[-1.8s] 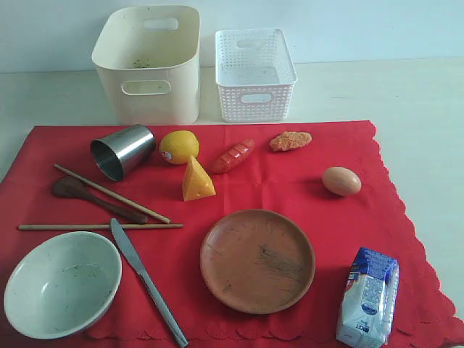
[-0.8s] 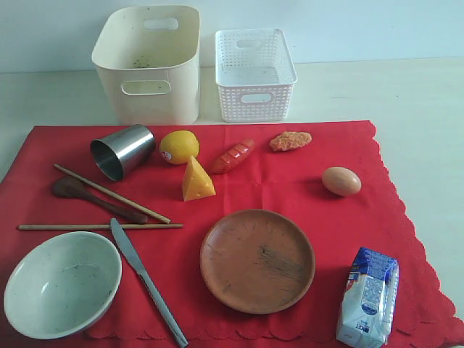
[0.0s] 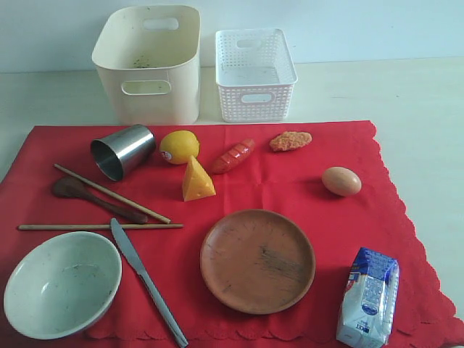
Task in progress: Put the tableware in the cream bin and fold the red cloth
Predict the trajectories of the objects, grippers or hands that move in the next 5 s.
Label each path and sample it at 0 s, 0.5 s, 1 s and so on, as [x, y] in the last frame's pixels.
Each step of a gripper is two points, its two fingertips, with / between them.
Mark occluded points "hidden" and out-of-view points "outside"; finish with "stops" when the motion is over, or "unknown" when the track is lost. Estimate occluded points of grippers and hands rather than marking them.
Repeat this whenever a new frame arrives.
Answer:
brown egg: [341, 181] [341, 181] [341, 181] hidden hidden hidden [332, 30] hidden hidden hidden [240, 63]
black robot gripper: outside outside [334, 128]/[344, 120] [326, 144]/[338, 132] [317, 160]/[332, 144] [309, 155]/[326, 136] [305, 65]/[320, 50] [273, 59]/[289, 44] [238, 72]/[255, 57] [242, 58]/[258, 41] [257, 44]/[272, 26]

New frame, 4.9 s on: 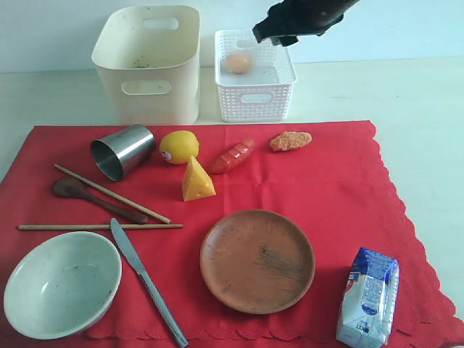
brown egg: [239, 63] [247, 64] [252, 65] hidden [252, 64] [252, 64] [252, 64] [252, 64] hidden hidden [252, 64]
fried chicken piece: [291, 141] [291, 141] [291, 141] [291, 140] [292, 140] [295, 119] [299, 88] hidden [249, 98] stops
black robot gripper: [255, 35]/[270, 16] [263, 79]/[283, 66] [264, 116]/[284, 113] [258, 137]/[274, 142] [259, 144]/[274, 146] [260, 122]/[276, 124] [250, 77]/[265, 71] [233, 71]/[244, 53] [231, 86]/[239, 65] [238, 69]/[246, 47] [248, 67]/[251, 47]

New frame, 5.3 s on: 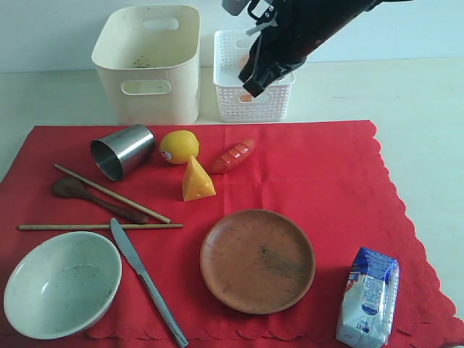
brown egg: [252, 64] hidden hidden [252, 64] hidden hidden hidden hidden hidden [262, 65] hidden
red sausage: [233, 157] [233, 157] [238, 156] [242, 155] [237, 103] [237, 78] [243, 78] [249, 78] [250, 78] [251, 78] hidden
black robot gripper: [252, 92]/[243, 78] [228, 151]/[217, 138] [234, 165]/[223, 151] [240, 180]/[229, 164] [230, 132]/[224, 114] [226, 101]/[224, 81] [227, 90]/[231, 71] [228, 80]/[237, 61] [229, 77]/[236, 57] [238, 85]/[234, 77] [223, 157]/[205, 141]

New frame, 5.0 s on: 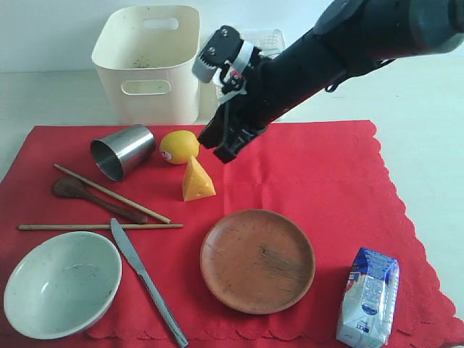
yellow cheese wedge: [197, 181] [197, 181] [196, 181] [193, 181] [191, 128] [228, 33] hidden [267, 81] stops
black robot gripper: [223, 157]/[205, 141] [209, 181]/[191, 166] [199, 202]/[181, 187] [207, 214]/[188, 192] [209, 171]/[193, 143] [230, 85]/[229, 51] [235, 83]/[246, 58] [235, 81]/[244, 58] [234, 84]/[238, 63] [224, 80]/[228, 60] [209, 86]/[215, 65]

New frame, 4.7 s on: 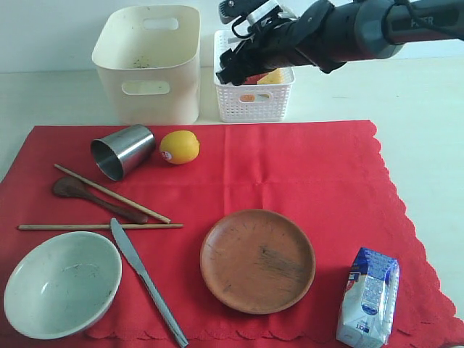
yellow lemon: [179, 147] [179, 147] [179, 147] [179, 147] [179, 147] [179, 147] [179, 147] [177, 146] [170, 134] [174, 95] [226, 39]
black robot gripper: [220, 78]/[224, 58] [203, 92]/[210, 70] [185, 105]/[195, 82] [168, 119]/[181, 94] [164, 140]/[161, 118] [167, 151]/[166, 127] [171, 161]/[171, 136] [173, 168]/[175, 141] [169, 155]/[170, 129] [176, 117]/[176, 90] [221, 65]/[226, 38]

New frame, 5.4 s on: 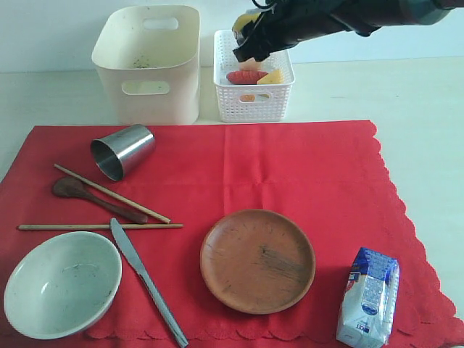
brown egg: [251, 62] [251, 62] [251, 62] [252, 63] [258, 63] [264, 63] stops
yellow lemon: [249, 28] [259, 37] [268, 46] [267, 52] [245, 57] [241, 60] stops
black robot gripper: [239, 56]/[246, 30] [242, 64]/[251, 41] [245, 72]/[256, 52] [247, 73]/[257, 55] [240, 49]/[250, 29] [249, 32]/[261, 15] [293, 38]/[309, 33] [332, 66]/[350, 68] [348, 178]/[359, 160] [338, 242]/[348, 216] [340, 259]/[352, 228]

